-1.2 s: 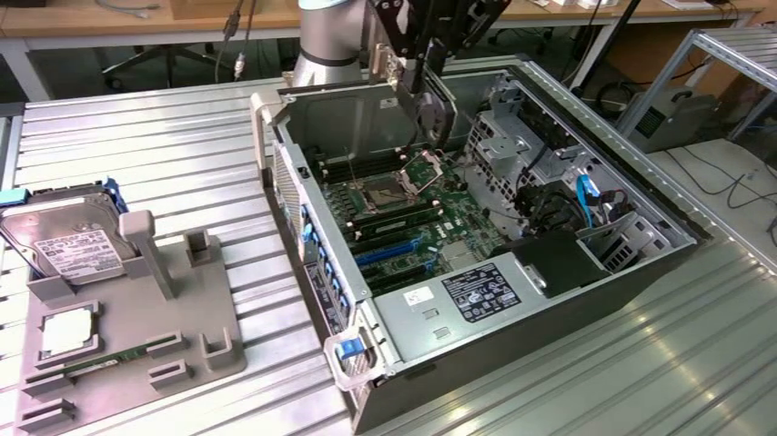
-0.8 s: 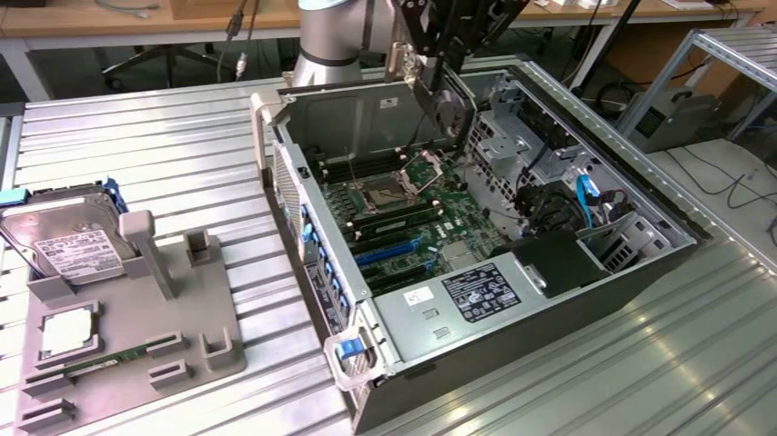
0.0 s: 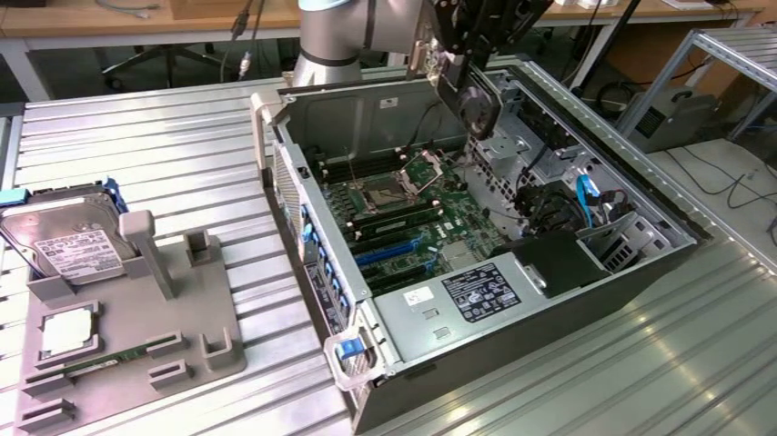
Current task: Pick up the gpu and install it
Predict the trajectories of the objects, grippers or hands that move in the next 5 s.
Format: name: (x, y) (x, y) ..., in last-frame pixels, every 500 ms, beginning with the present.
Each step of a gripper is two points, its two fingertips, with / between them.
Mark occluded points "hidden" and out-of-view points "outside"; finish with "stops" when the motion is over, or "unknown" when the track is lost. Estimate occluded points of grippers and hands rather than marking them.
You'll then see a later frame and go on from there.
graphics card with black fan: (461, 90) (472, 87) (483, 84) (493, 82) (504, 79) (513, 78) (521, 77) (529, 76) stops
black two-finger gripper: (459, 86)/(470, 80) (470, 85)/(481, 78) (482, 84)/(492, 77) (494, 83)/(504, 76) (505, 81)/(515, 74) (514, 81)/(524, 73) (523, 80)/(532, 73) (530, 80)/(540, 73) stops

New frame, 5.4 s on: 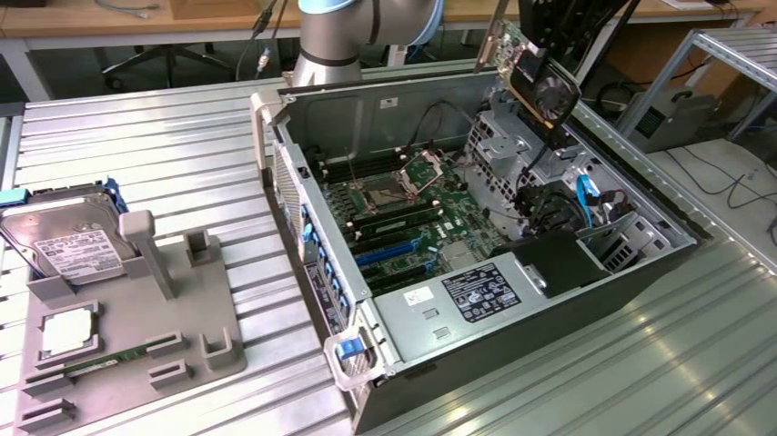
graphics card with black fan: (533, 75) (532, 74) (531, 74) (530, 73) (529, 72) (528, 71) (526, 71) (522, 71) (518, 71) (515, 73) (512, 75)

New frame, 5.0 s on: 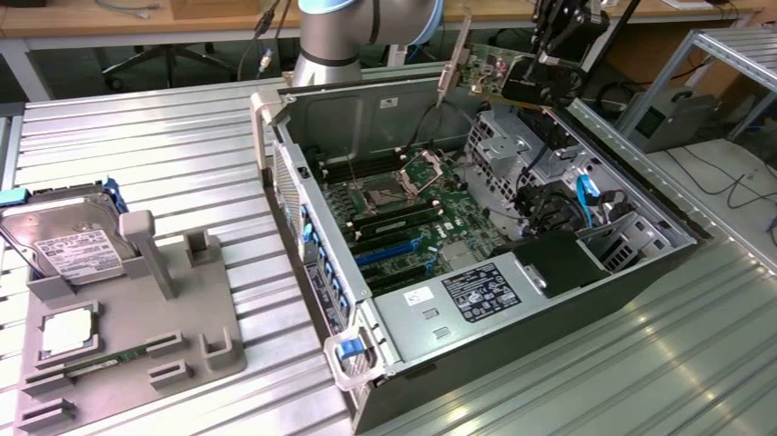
graphics card with black fan: (512, 75) (511, 77) (511, 78) (510, 79) (509, 81) (506, 82) (503, 85) (497, 88) (490, 92) (483, 96) (478, 99)
black two-finger gripper: (539, 80)/(540, 70) (540, 80)/(540, 71) (540, 80)/(539, 71) (541, 81)/(539, 71) (541, 81)/(538, 71) (539, 82)/(535, 73) (535, 85)/(531, 75) (529, 88)/(525, 78) (521, 91)/(518, 81) (514, 93)/(510, 84) (507, 97)/(504, 88)

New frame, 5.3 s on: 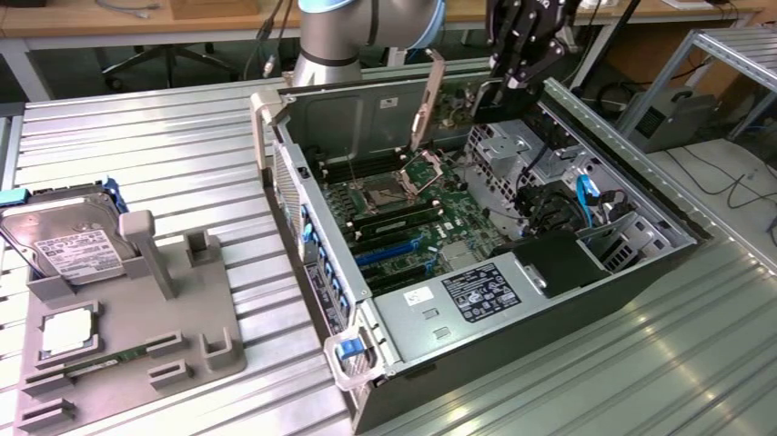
graphics card with black fan: (475, 101) (471, 105) (467, 114) (463, 120) (459, 125) (456, 130) (452, 135) (449, 140) (445, 145) (442, 149) (438, 153)
black two-finger gripper: (504, 101)/(500, 91) (500, 107)/(497, 97) (495, 114)/(491, 104) (491, 119)/(487, 109) (487, 123)/(483, 114) (483, 129)/(479, 119) (478, 133)/(475, 124) (475, 138)/(471, 128) (471, 142)/(467, 133) (467, 147)/(463, 137) (463, 151)/(459, 142)

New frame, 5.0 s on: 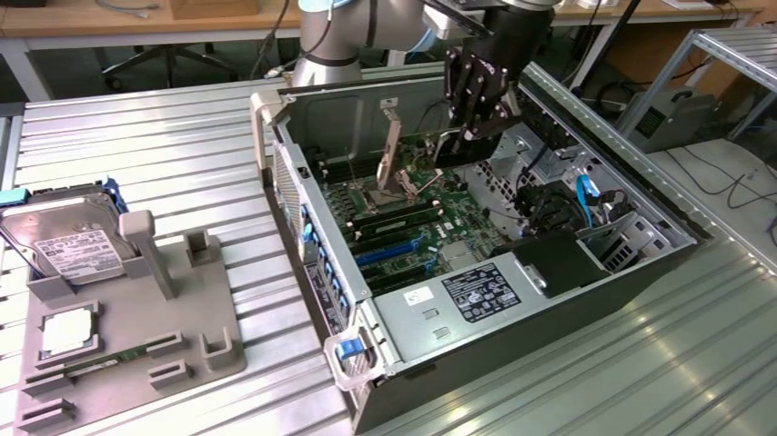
graphics card with black fan: (438, 153) (430, 159) (426, 163) (430, 167) (430, 174) (429, 180) (425, 183) (422, 185) (419, 188) (416, 192) (413, 197)
black two-finger gripper: (463, 151)/(459, 142) (454, 157)/(450, 148) (450, 162)/(447, 153) (454, 166)/(450, 156) (454, 173)/(450, 164) (452, 179)/(448, 170) (449, 181)/(445, 172) (446, 184)/(442, 174) (443, 186)/(439, 176) (440, 190)/(436, 180) (437, 195)/(433, 185)

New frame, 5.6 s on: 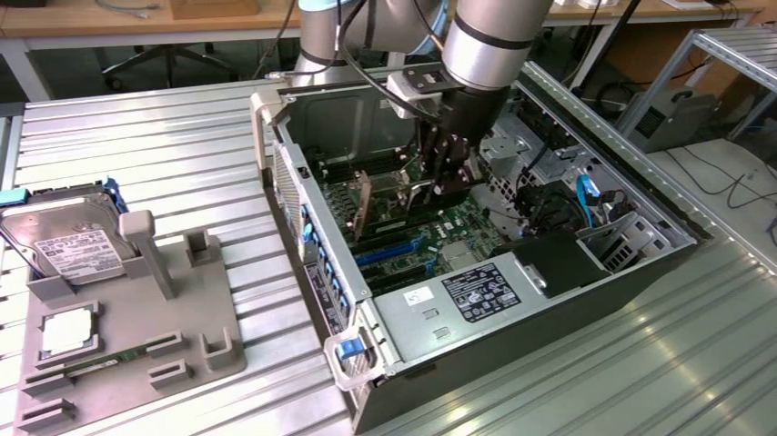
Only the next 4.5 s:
graphics card with black fan: (410, 203) (411, 207) (409, 211) (404, 216) (399, 219) (396, 222) (393, 224) stops
black two-finger gripper: (433, 201)/(430, 191) (434, 204)/(431, 195) (431, 209)/(428, 199) (426, 214)/(422, 205) (421, 217)/(418, 207) (419, 219)/(415, 210) (416, 221)/(412, 212) stops

